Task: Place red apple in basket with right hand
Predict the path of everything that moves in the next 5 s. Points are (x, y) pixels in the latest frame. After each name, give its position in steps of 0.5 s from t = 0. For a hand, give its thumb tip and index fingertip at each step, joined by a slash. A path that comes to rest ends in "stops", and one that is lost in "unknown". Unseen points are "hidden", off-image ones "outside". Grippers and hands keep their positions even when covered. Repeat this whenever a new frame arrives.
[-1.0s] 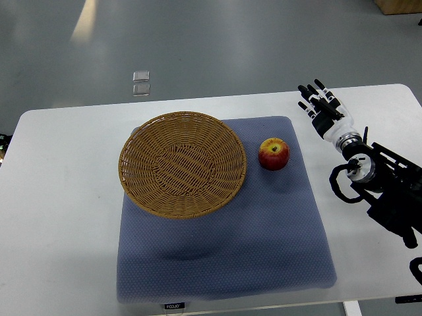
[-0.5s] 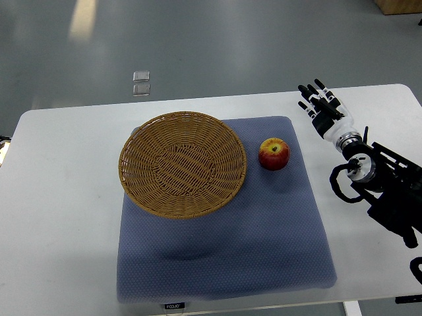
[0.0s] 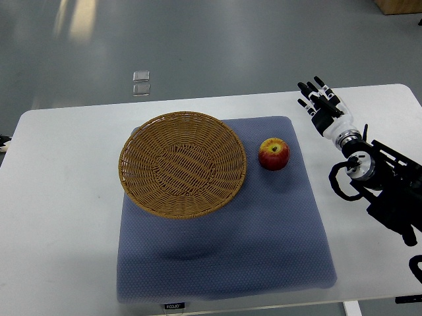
red apple: (274, 154) (274, 154) (274, 154) (274, 154) (274, 154) (274, 154) (274, 154) (274, 154) (274, 154) (274, 154) (272, 145)
right robot hand: (311, 97)/(299, 84) (310, 80)/(299, 68) (320, 37)/(307, 27) (289, 72)/(269, 37) (275, 120)/(241, 77) (284, 155)/(246, 125) (286, 167)/(249, 139) (286, 169)/(249, 143) (286, 171)/(251, 146) (281, 170)/(254, 155) (278, 162)/(254, 145)

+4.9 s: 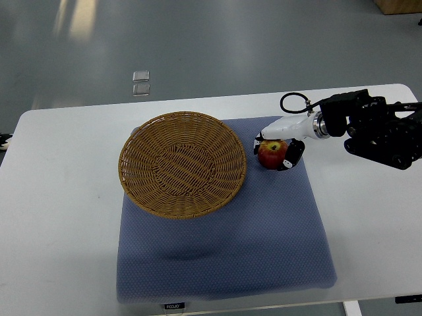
red apple: (273, 153) (269, 111) (210, 102) (195, 138) (194, 144) (193, 149) (193, 151) (193, 154) stops
right robot hand: (278, 169)/(255, 153) (274, 128)/(249, 111) (218, 120)/(189, 103) (203, 155)/(175, 140) (201, 160)/(175, 147) (204, 146)/(178, 127) (210, 119)/(183, 88) (215, 92)/(188, 50) (237, 78)/(213, 39) (269, 72)/(251, 47) (296, 71)/(283, 57)

